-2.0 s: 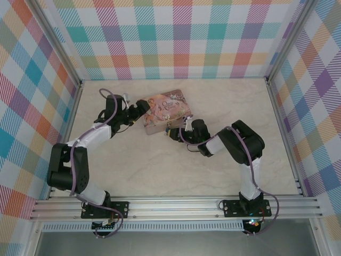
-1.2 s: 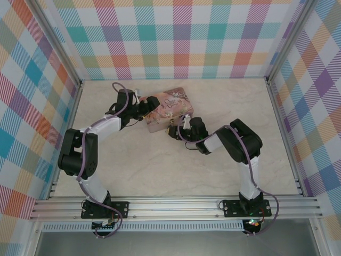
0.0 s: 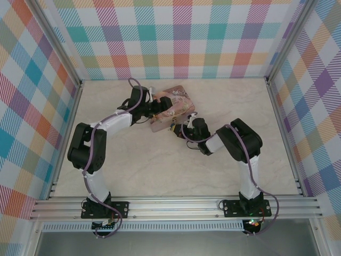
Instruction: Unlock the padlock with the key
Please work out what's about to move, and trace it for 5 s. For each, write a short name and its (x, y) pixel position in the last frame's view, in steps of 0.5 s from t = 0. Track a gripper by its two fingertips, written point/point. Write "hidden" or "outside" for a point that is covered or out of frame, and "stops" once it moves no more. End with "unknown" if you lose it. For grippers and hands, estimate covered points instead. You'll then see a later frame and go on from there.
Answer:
small blue padlock: (174, 124) (175, 123) (176, 122) (177, 121) (177, 120) (178, 119) (180, 119) (184, 118) (185, 118) (187, 117) (186, 113)
small silver key: (172, 129) (173, 128) (174, 127) (175, 126) (176, 125) (176, 124) (178, 125) (182, 125) (183, 125) (185, 124) (185, 119)
robot's left gripper: (160, 110)/(171, 104) (160, 110)/(171, 105) (161, 110)/(172, 105) (160, 111)/(171, 107) (158, 115)/(169, 111) (158, 115)/(169, 111) (156, 118)/(167, 114) (154, 124)/(165, 118) (162, 112)/(174, 107) (166, 114)/(178, 110) (167, 114)/(178, 109)
robot's right gripper: (174, 127)/(175, 127) (175, 126)/(176, 126) (177, 124)/(177, 125) (178, 124)/(179, 124) (180, 123)/(181, 124) (180, 121)/(180, 122) (181, 126)/(182, 126) (185, 125)/(185, 125) (186, 126)/(186, 126) (188, 124)/(189, 124) (188, 117)/(189, 118)

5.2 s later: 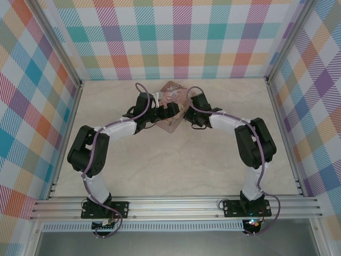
pink illustrated tin box: (173, 106) (173, 107) (169, 111) (165, 114) stops
small blue padlock: (186, 111) (190, 112) (196, 115) (197, 127) (194, 142) (193, 153) stops
small silver key: (185, 117) (190, 117) (195, 121) (196, 133) (195, 147) (194, 158) (196, 160) stops
robot's left gripper: (167, 113)/(178, 109) (167, 113)/(178, 109) (161, 116)/(173, 112) (147, 118)/(159, 112) (128, 112)/(142, 106) (124, 115)/(138, 108) (117, 118)/(132, 110) (99, 133)/(116, 125) (100, 131)/(119, 127) (110, 129)/(128, 128) (110, 128)/(127, 127)
robot's right gripper: (189, 116)/(189, 116) (194, 116)/(194, 116) (198, 114)/(199, 114) (199, 132)/(200, 132) (195, 147)/(195, 147) (192, 152)/(195, 153) (201, 139)/(210, 141) (226, 127)/(245, 130) (225, 124)/(242, 125) stops

